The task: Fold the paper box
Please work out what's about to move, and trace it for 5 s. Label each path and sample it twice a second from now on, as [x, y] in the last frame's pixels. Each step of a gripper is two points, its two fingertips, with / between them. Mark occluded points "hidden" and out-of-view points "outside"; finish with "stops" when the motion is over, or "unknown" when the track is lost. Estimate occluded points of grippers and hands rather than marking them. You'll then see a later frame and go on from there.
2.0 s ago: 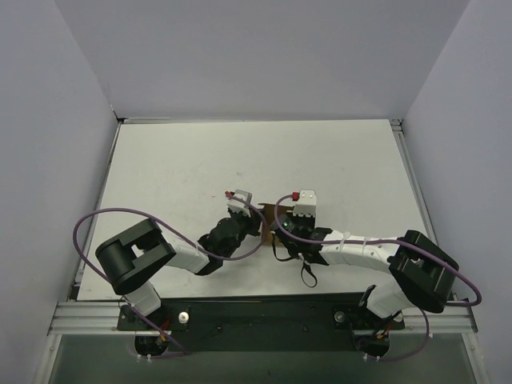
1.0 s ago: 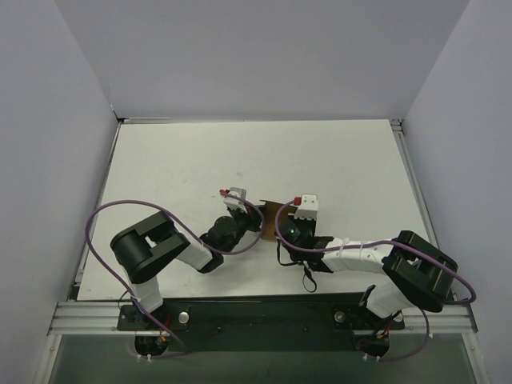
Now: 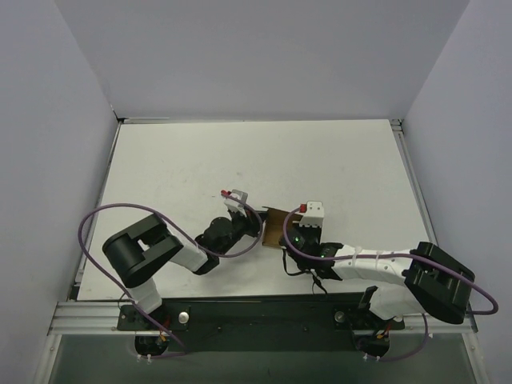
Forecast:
brown cardboard box: [283, 230] [282, 233] [281, 237] [282, 238] [281, 237] [280, 231] [281, 218] [290, 220] [289, 218] [279, 212] [273, 224]
robot's left gripper: [268, 213]/[268, 213] [267, 216]/[267, 216] [263, 219]/[263, 219] [262, 219]/[262, 219] [262, 219]/[262, 219] [260, 216]/[260, 216] [263, 197]/[263, 197] [272, 207]/[272, 207] [269, 206]/[275, 208] [249, 200]/[260, 211] [252, 196]/[260, 207]
robot's right gripper: [303, 226]/[306, 227] [297, 231]/[307, 232] [298, 221]/[320, 219] [299, 233]/[316, 227] [300, 226]/[313, 221] [302, 228]/[305, 226] [302, 211]/[306, 210] [310, 210]/[314, 210] [308, 212]/[312, 211] [302, 215]/[305, 214] [298, 224]/[301, 222]

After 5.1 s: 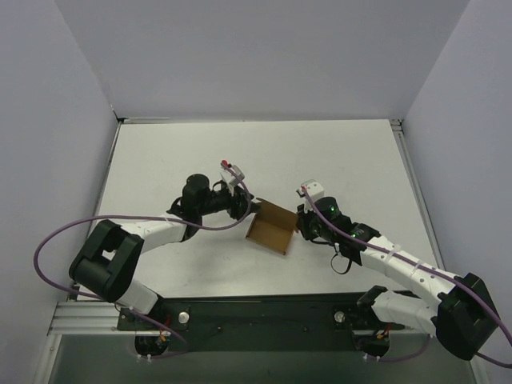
brown cardboard box: [272, 226] [276, 226] [281, 222] [281, 217] [283, 218] [286, 217] [287, 219] [288, 224] stops
robot's left gripper: [253, 197]/[260, 206] [257, 208]/[259, 211] [268, 204]/[268, 204] [268, 204]/[268, 204] [268, 205]/[268, 205] [269, 204]/[269, 204] [271, 206]/[271, 206] [271, 212]/[271, 212] [272, 214]/[272, 214] [273, 219]/[273, 219] [273, 211]/[273, 211]
robot's right gripper: [297, 224]/[300, 223] [298, 225]/[301, 224] [305, 219]/[308, 218] [302, 212]/[306, 212] [302, 211]/[306, 210] [304, 206]/[308, 206] [306, 209]/[309, 209] [306, 215]/[310, 215] [307, 223]/[311, 224] [309, 228]/[313, 228] [307, 223]/[311, 223]

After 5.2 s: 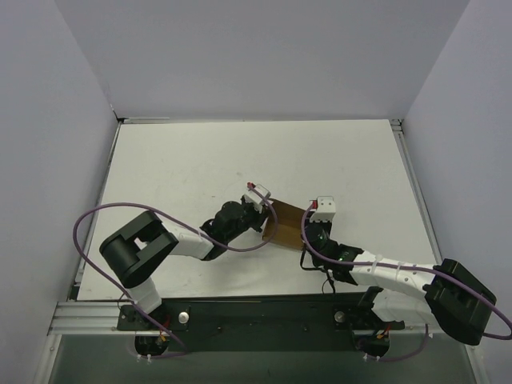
brown cardboard box: [286, 226] [287, 225] [288, 225] [286, 228] [284, 231] [278, 234] [278, 231] stops
robot's left gripper: [272, 209]/[272, 209] [271, 211]/[271, 211] [271, 213]/[271, 213] [270, 214]/[270, 214] [271, 213]/[273, 215] [265, 211]/[278, 224] [247, 221]/[264, 231] [254, 225]/[263, 231] [255, 225]/[260, 228] [255, 229]/[256, 230] [258, 228]/[259, 229]
robot's right gripper: [307, 220]/[311, 220] [307, 216]/[311, 216] [306, 215]/[309, 215] [304, 224]/[308, 223] [306, 227]/[310, 227] [300, 230]/[304, 230] [300, 231]/[303, 230] [298, 231]/[302, 230] [298, 231]/[302, 231] [295, 229]/[299, 229] [297, 224]/[301, 224]

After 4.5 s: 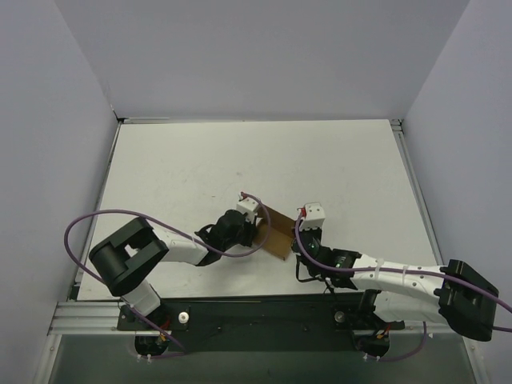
brown cardboard box: [275, 232] [277, 229] [278, 226] [275, 225] [271, 227] [268, 236] [268, 239] [270, 239] [272, 234] [273, 231] [274, 229]
robot's left gripper: [255, 229]/[257, 230] [258, 228]/[259, 229] [259, 228]/[260, 229] [258, 231]/[270, 237] [239, 209]/[253, 222] [243, 214]/[251, 225] [246, 217]/[248, 219] [249, 220]/[249, 220] stops
robot's right gripper: [295, 229]/[299, 228] [297, 224]/[301, 224] [297, 220]/[301, 220] [298, 221]/[301, 221] [296, 223]/[299, 222] [292, 230]/[295, 229] [291, 231]/[294, 230] [293, 230]/[307, 224] [300, 231]/[313, 226] [295, 226]/[304, 222] [295, 222]/[298, 221]

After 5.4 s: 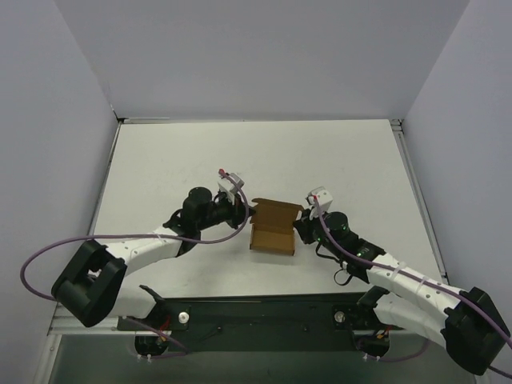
brown cardboard box: [274, 226] [273, 230] [272, 234] [277, 242] [287, 253] [282, 249] [283, 246] [286, 242] [290, 235] [293, 232] [296, 231]
robot's left gripper: [255, 211]/[255, 211] [263, 210]/[263, 210] [261, 216]/[261, 216] [269, 239]/[269, 239] [265, 242]/[265, 242] [261, 232]/[261, 232] [262, 232]/[262, 232] [266, 229]/[266, 229] [277, 212]/[277, 212] [279, 215]/[279, 215] [281, 220]/[281, 220]
robot's right gripper: [293, 223]/[295, 221] [295, 223]/[298, 222] [291, 231]/[294, 231] [278, 250]/[281, 249] [275, 256]/[283, 252] [295, 256]/[315, 254] [300, 254]/[315, 253] [300, 255]/[306, 254] [309, 243]/[314, 243] [314, 239]/[318, 240] [317, 240]/[321, 240]

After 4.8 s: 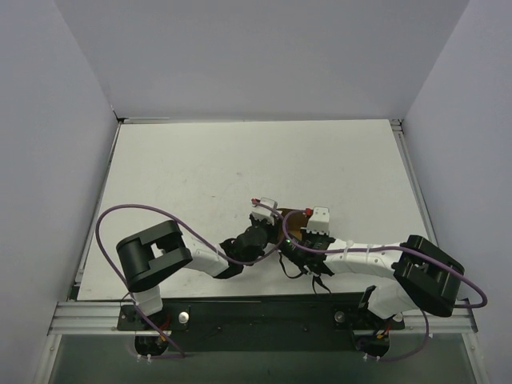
robot's left gripper: [281, 219]/[281, 219] [284, 222]/[284, 222] [283, 232]/[283, 232] [278, 233]/[278, 233] [277, 234]/[277, 234] [275, 232]/[275, 232] [264, 229]/[277, 236] [273, 227]/[283, 233] [278, 225]/[284, 230] [281, 220]/[283, 222] [283, 219]/[285, 220]
robot's right gripper: [316, 240]/[320, 240] [318, 240]/[322, 240] [318, 239]/[322, 240] [300, 238]/[322, 239] [301, 244]/[325, 244] [317, 245]/[342, 244] [314, 240]/[337, 238] [311, 239]/[330, 236] [310, 236]/[324, 233] [310, 236]/[326, 233] [311, 234]/[334, 232]

